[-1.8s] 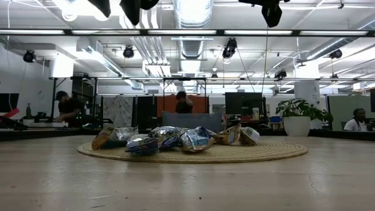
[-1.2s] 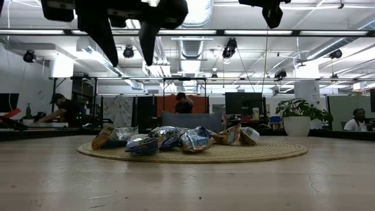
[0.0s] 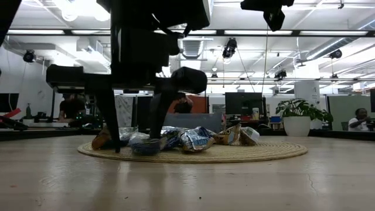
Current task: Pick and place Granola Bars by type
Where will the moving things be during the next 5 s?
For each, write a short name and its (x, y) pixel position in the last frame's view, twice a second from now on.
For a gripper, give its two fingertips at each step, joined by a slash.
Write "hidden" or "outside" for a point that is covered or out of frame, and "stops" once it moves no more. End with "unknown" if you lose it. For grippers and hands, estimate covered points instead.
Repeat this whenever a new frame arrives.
dark blue and white granola bar: (144, 145) (138, 145) (143, 119) (175, 48) (187, 40) (190, 67) (192, 90) hidden hidden hidden hidden
teal and brown granola bar: (115, 138) (121, 138) stops
robot's left gripper: (152, 144)/(121, 147) (146, 146)/(130, 148) (146, 129)/(138, 130) (181, 49)/(177, 49) (191, 39)/(190, 39) (192, 64)/(193, 64) (196, 91)/(197, 91) (193, 96)/(194, 96) (184, 96)/(185, 97) (188, 22)/(188, 22) outside
robot's right gripper: (241, 7)/(241, 7) (241, 7)/(241, 7) (241, 7)/(241, 8) (241, 8)/(241, 8) (242, 10)/(242, 10) (242, 12)/(242, 12) (242, 12)/(242, 12) (242, 12)/(242, 12) (242, 12)/(242, 12) (241, 15)/(241, 15) (237, 16)/(237, 16)

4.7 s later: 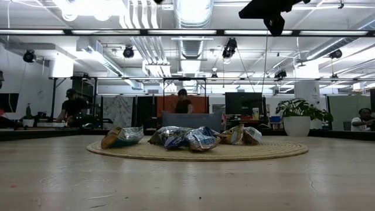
blue granola bar: (200, 135) (200, 135) (200, 135) (200, 135) (200, 135) (200, 135) (200, 134) (199, 134) (196, 117) (197, 87) (200, 86)
robot's right gripper: (240, 16)/(240, 16) (228, 10)/(228, 12) (202, 33)/(210, 45) (185, 79)/(199, 85) (178, 109)/(194, 111) (186, 123)/(201, 124) (183, 135)/(198, 135) (191, 139)/(199, 139) (191, 126)/(194, 127) (194, 82)/(196, 82) (193, 81)/(195, 82)

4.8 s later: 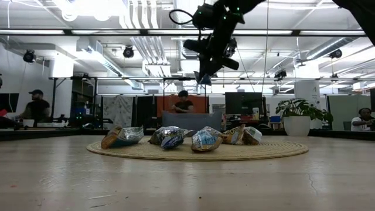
blue granola bar: (203, 79) (196, 98) (192, 109) hidden hidden hidden hidden hidden hidden hidden hidden
robot's left gripper: outside outside outside outside outside outside outside (172, 18)/(159, 11) (169, 86)/(151, 86) (168, 120)/(150, 121) (168, 138)/(152, 142)
robot's right gripper: (200, 79)/(202, 80) (190, 89)/(192, 89) (186, 93)/(193, 97) (183, 58)/(187, 62) (189, 11)/(189, 12) outside outside outside outside outside outside

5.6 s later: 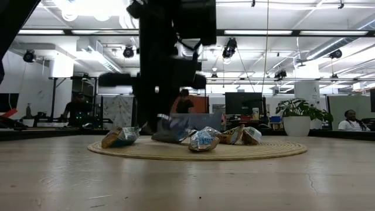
dark blue and silver granola bar: (167, 127) (192, 62) (197, 57) (189, 77) (182, 101) (182, 111) (183, 117) (183, 123) stops
robot's left gripper: (159, 128)/(156, 128) (186, 64)/(184, 64) (189, 64)/(189, 64) (185, 83)/(186, 83) (177, 108)/(178, 108) (178, 104)/(180, 103) (182, 74)/(182, 74) (179, 1)/(179, 1) outside outside (144, 6)/(144, 6)
robot's right gripper: outside outside outside outside outside outside outside outside outside outside (239, 1)/(239, 1)

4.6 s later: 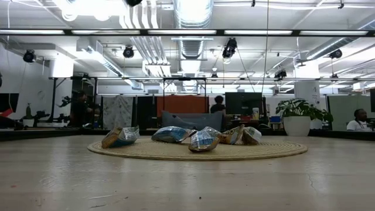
brown and white granola bar: (250, 136) (250, 136) (250, 136) (250, 136) (250, 136) (252, 136) (253, 135) (255, 128) (258, 96) (274, 45) hidden
robot's left gripper: outside (143, 6)/(143, 6) (141, 8)/(141, 8) stops
robot's right gripper: outside (239, 2)/(239, 2) (247, 40)/(248, 43) (240, 81)/(258, 89) (233, 113)/(258, 117) (237, 131)/(259, 132) (240, 141)/(257, 141) (246, 141)/(253, 141) (255, 111)/(258, 111) (271, 42)/(272, 45) outside

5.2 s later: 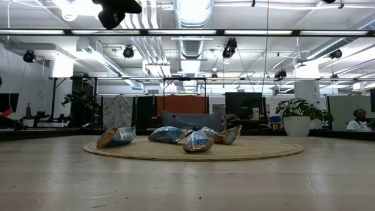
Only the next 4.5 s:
robot's left gripper: (140, 10)/(140, 10) (140, 10)/(140, 10) (140, 10)/(140, 10) (140, 10)/(140, 10) (140, 10)/(140, 10) (140, 10)/(140, 10) (140, 10)/(140, 10) (141, 8)/(141, 8) (143, 5)/(143, 5) outside

